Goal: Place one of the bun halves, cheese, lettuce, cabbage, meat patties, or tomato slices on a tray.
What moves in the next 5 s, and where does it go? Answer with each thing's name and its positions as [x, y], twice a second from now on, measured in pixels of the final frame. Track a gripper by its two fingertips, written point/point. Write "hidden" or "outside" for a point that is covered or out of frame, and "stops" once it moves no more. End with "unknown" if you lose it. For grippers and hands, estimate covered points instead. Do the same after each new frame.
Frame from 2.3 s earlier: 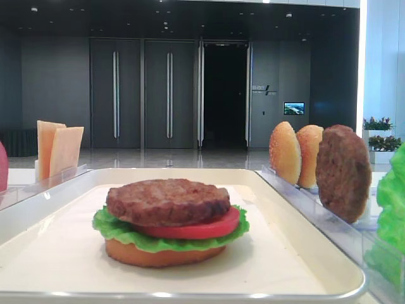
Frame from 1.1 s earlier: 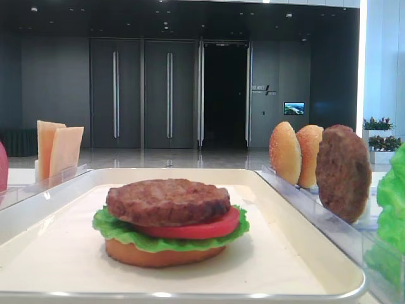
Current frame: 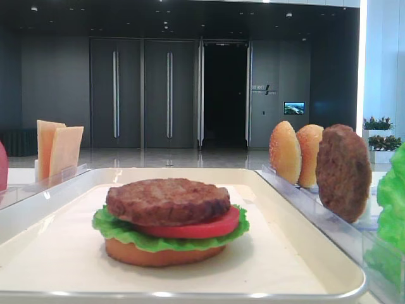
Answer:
pale orange cheese slice: [65, 155] [65, 155] [65, 155] [65, 155] [65, 155] [65, 155] [66, 155] [75, 147] [85, 140] [96, 120] [112, 66]
robot's left gripper: outside outside outside/[6, 105] outside/[34, 116] [32, 112]/[78, 115] [59, 113]/[104, 113] [65, 131]/[110, 130] [63, 147]/[103, 149] [76, 146]/[78, 147] [101, 105]/[104, 105] [112, 51]/[114, 51]

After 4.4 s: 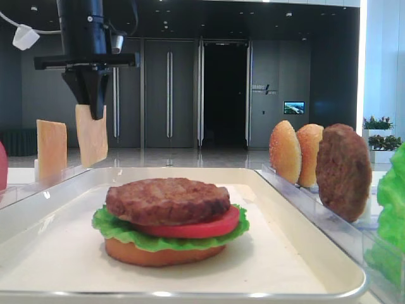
pale orange cheese slice: [92, 135] [108, 81] [125, 40] [134, 21] [120, 64] [154, 123] [169, 151] [165, 157] [157, 168] [152, 185] [153, 188]
robot's left gripper: [92, 122]/[94, 122] [115, 63]/[117, 63] [111, 15]/[114, 13] outside [113, 31]/[115, 27] [146, 99]/[148, 96] [162, 124]/[164, 120] [156, 132]/[158, 128] [142, 151]/[158, 130] [120, 152]/[157, 110] [47, 83]/[86, 51]

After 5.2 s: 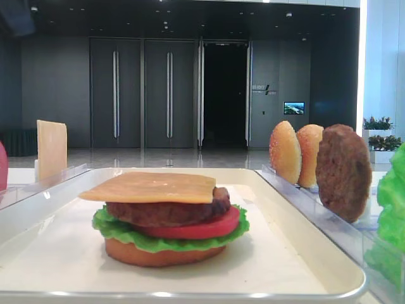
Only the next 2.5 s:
robot's left gripper: outside/[19, 45] outside stops

